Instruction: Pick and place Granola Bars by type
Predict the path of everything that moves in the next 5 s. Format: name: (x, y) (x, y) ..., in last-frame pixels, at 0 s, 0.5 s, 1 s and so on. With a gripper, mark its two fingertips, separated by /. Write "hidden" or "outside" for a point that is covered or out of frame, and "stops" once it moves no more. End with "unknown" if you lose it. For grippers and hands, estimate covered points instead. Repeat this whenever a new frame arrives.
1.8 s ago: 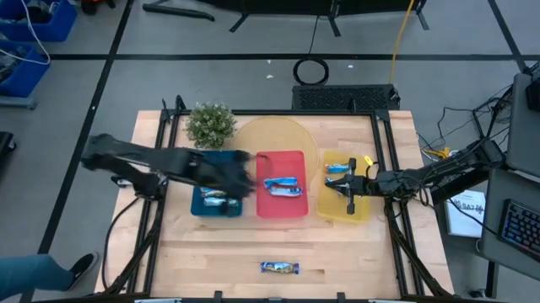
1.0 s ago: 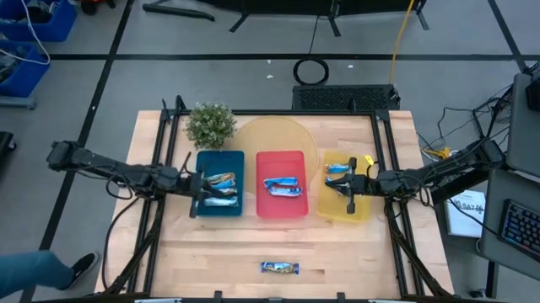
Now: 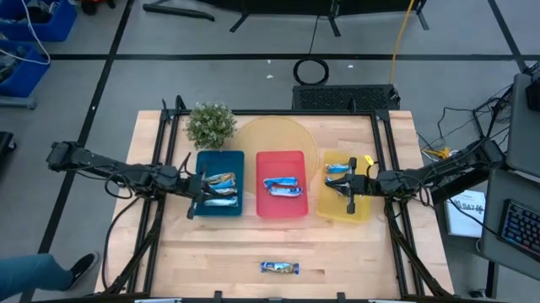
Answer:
blue-wrapped granola bar: (279, 268) (279, 268) (279, 268) (279, 268) (279, 268) (279, 268) (278, 257) (276, 240) (274, 223) (279, 208) (283, 192)
robot's left gripper: (225, 198)/(224, 198) (225, 195)/(225, 196) (225, 192)/(225, 193) (224, 193)/(224, 194) (224, 193)/(224, 195) (225, 192)/(224, 194) (225, 190)/(225, 192) (225, 190)/(225, 192) (226, 190)/(225, 192) (225, 188)/(225, 190) (226, 185)/(226, 187)
robot's right gripper: (325, 182)/(325, 182) (326, 180)/(326, 180) (324, 183)/(324, 183) (299, 211)/(299, 211) (284, 262)/(283, 254) (279, 274)/(278, 259) (283, 276)/(283, 262) (281, 263)/(280, 259) (277, 223)/(277, 221) (283, 182)/(283, 181) (288, 185)/(288, 180)

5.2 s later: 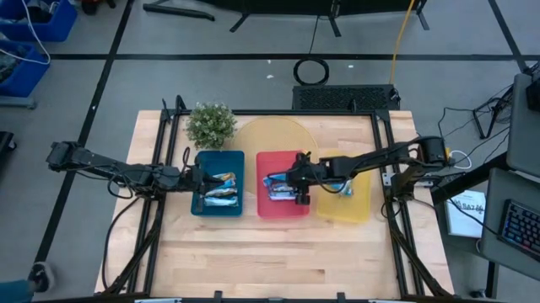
robot's left gripper: (225, 182)/(226, 184) (225, 183)/(225, 185) (223, 184)/(223, 184) (207, 179)/(207, 179) (215, 183)/(215, 183) stops
robot's right gripper: (287, 184)/(287, 177) (287, 178)/(287, 169) (303, 169)/(303, 169) (331, 172)/(331, 172) stops

